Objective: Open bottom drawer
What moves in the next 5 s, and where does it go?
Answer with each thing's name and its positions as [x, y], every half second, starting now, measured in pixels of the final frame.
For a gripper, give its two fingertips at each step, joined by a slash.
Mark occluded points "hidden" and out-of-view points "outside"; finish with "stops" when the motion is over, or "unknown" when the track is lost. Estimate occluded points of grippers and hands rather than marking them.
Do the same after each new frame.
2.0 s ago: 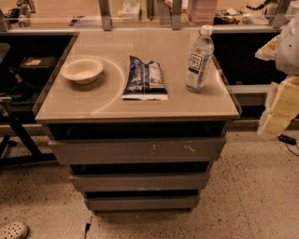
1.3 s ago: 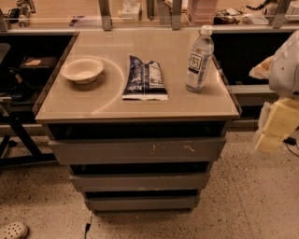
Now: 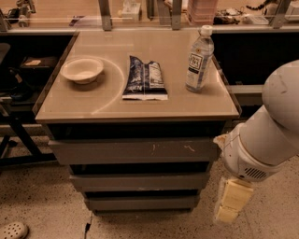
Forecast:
robot gripper with yellow fingers: [214, 140]/[222, 221] [199, 167]/[204, 230] [183, 194]/[186, 237] [173, 201]/[174, 237] [169, 202]/[169, 237] [164, 202]/[162, 237] [164, 199]/[159, 237] [161, 199]/[156, 237] [161, 200]/[155, 237] [163, 200]/[156, 237] [167, 199]/[158, 237]

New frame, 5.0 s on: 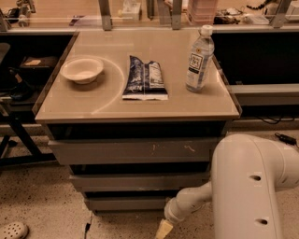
gray drawer: [142, 200] [142, 200] [142, 200] [142, 200] [142, 200] [142, 201] [142, 203] [141, 208] [141, 212] stops
robot gripper with yellow fingers: [167, 199]/[158, 237] [170, 197]/[160, 235] [171, 194]/[161, 232] [170, 193]/[161, 230] [169, 194]/[159, 232] [167, 196]/[158, 233] [168, 200]/[158, 237] [172, 211]/[166, 237] [175, 218]/[170, 237] [175, 218]/[170, 237] [174, 215]/[168, 237]

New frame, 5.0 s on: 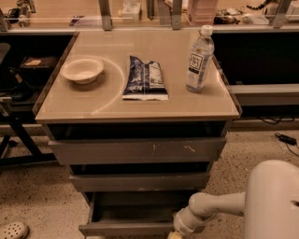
gray drawer: [142, 213] [142, 213] [142, 213] [142, 214] [142, 215] [142, 218] [142, 222] [142, 226] stops
robot gripper with yellow fingers: [174, 215]/[168, 237] [174, 215]/[168, 237] [174, 215]/[168, 237] [174, 215]/[167, 237] [175, 217]/[168, 237] [177, 221]/[170, 237] [179, 228]/[173, 237] outside outside outside outside

